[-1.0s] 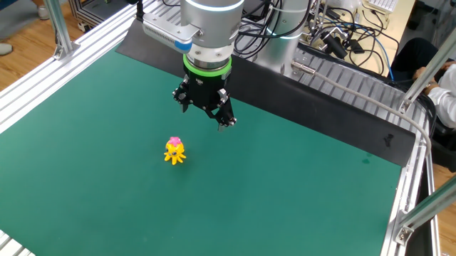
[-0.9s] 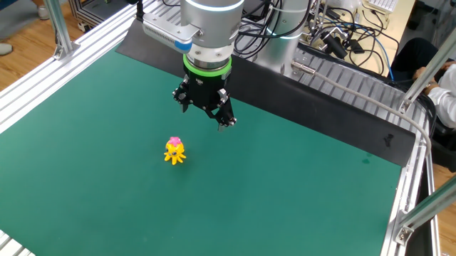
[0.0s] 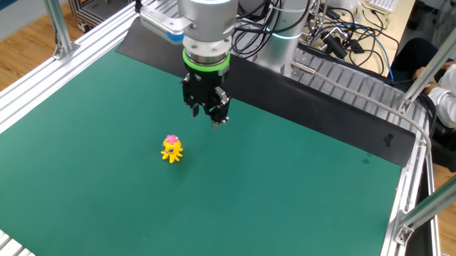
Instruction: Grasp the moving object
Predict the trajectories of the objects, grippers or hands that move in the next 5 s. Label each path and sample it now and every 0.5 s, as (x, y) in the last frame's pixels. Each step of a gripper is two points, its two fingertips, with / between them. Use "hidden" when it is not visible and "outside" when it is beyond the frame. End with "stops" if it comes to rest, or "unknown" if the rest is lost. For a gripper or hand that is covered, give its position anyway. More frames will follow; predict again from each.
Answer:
yellow toy octopus: (172, 149) (170, 148) (169, 148) (167, 147) (166, 147) (165, 147) (165, 146) (163, 147) (163, 146) stops
gripper: (215, 128)/(196, 116) (205, 129)/(192, 121) (203, 131)/(176, 118) (196, 134)/(167, 122) (186, 140)/(158, 129) (176, 158)/(149, 149) (173, 149)/(146, 140) (175, 149)/(148, 141) (173, 150)/(154, 143) (170, 149)/(155, 145) (170, 144)/(155, 139)

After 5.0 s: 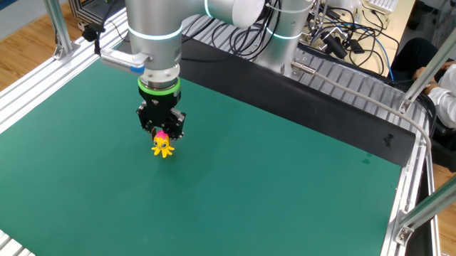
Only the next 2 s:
yellow toy octopus: (162, 144) (164, 140) (167, 137) (171, 135) (173, 134)
gripper: (170, 144)/(155, 139) (171, 140)/(156, 135) (175, 140)/(160, 134) (178, 135)/(164, 129) (183, 138)/(169, 131)

